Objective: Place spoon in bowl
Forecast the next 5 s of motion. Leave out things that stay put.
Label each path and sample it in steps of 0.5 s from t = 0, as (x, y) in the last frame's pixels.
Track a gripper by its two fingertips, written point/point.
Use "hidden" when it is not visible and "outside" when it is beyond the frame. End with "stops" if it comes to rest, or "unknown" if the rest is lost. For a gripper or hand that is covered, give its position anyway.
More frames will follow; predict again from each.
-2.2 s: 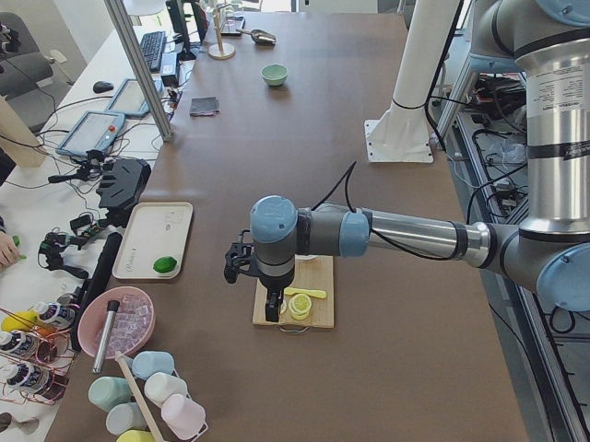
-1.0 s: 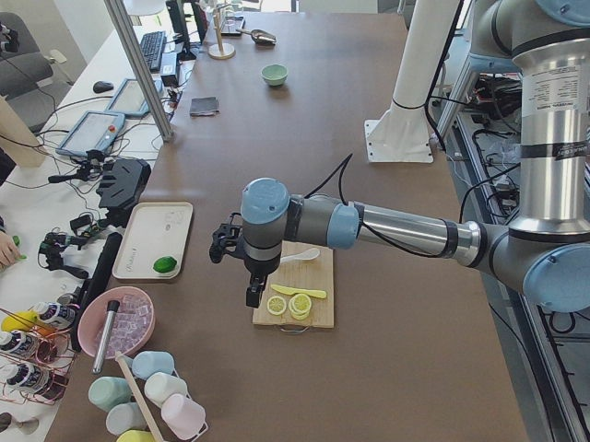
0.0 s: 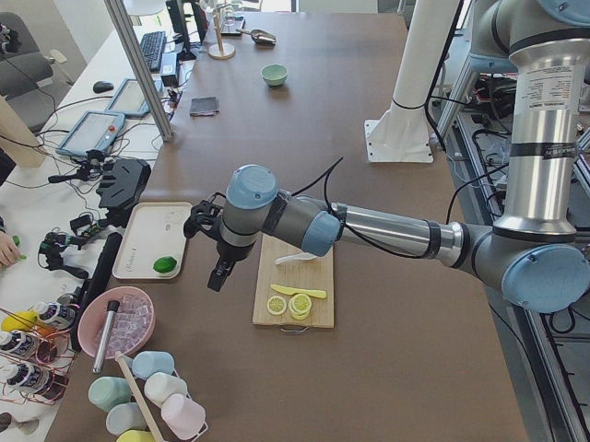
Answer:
green bowl: (274, 75) (274, 75) (274, 75) (274, 75) (274, 75) (274, 76) (272, 84) (268, 100) (274, 119) (279, 139) (279, 139)
robot's left gripper: (216, 287)/(233, 258) (206, 285)/(227, 259) (212, 265)/(230, 240) (220, 257)/(235, 232) (221, 257)/(237, 232) (222, 257)/(238, 232) (222, 257)/(238, 232) (222, 256)/(238, 231) (223, 255)/(239, 231) (225, 253)/(240, 228) (240, 245)/(249, 219)
robot's right gripper: (289, 1)/outside (286, 6)/outside (273, 24)/(274, 17) (268, 53)/(271, 46) (272, 71)/(275, 65) (277, 75)/(278, 72) (273, 81)/(273, 81) (271, 103)/(272, 102) (283, 131)/(283, 130) (281, 135)/(285, 132) (258, 105)/(267, 98)

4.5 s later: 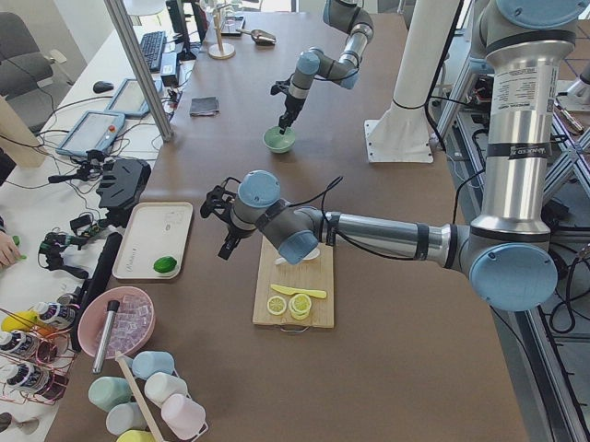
white spoon: (299, 256) (299, 256) (299, 256) (299, 256) (299, 256) (299, 256) (299, 256) (297, 252) (290, 233) (279, 201) (267, 162)
robot's left gripper: (225, 253)/(240, 228) (240, 245)/(249, 219) (270, 238)/(269, 212) (290, 250)/(286, 225) (296, 267)/(291, 245) (294, 267)/(292, 254) (293, 265)/(292, 257) (291, 262)/(290, 256) (287, 246)/(286, 241) (269, 207)/(269, 203) (262, 160)/(262, 156)
robot's right gripper: (281, 135)/(285, 132) (258, 105)/(267, 98) (246, 55)/(250, 47) (258, 21)/(259, 15) (266, 18)/(266, 12) (267, 17)/(267, 11) (267, 17)/(267, 11) (267, 17)/(267, 11) (268, 17)/(268, 11) (273, 18)/(274, 12) (277, 19)/(278, 12)

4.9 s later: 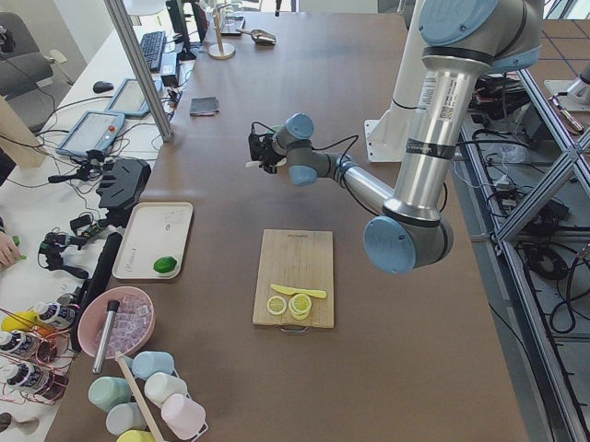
white spoon: (266, 163) (268, 155) (270, 147) (272, 141) stops
robot's left gripper: (261, 166)/(260, 162) (271, 139)/(270, 136) (275, 138)/(273, 131) (279, 139)/(275, 119) (271, 154)/(271, 134) (250, 198)/(259, 175) (247, 280)/(264, 255) (260, 324)/(274, 294) (266, 319)/(276, 288) (268, 307)/(277, 276) (269, 309)/(278, 277)
robot's right gripper: (277, 19)/(277, 12) (277, 19)/(278, 11) (278, 19)/(279, 12) (278, 19)/(279, 12) (283, 20)/(284, 13) (285, 20)/(286, 12) (285, 16)/(287, 8) (286, 3)/outside (292, 4)/outside stops

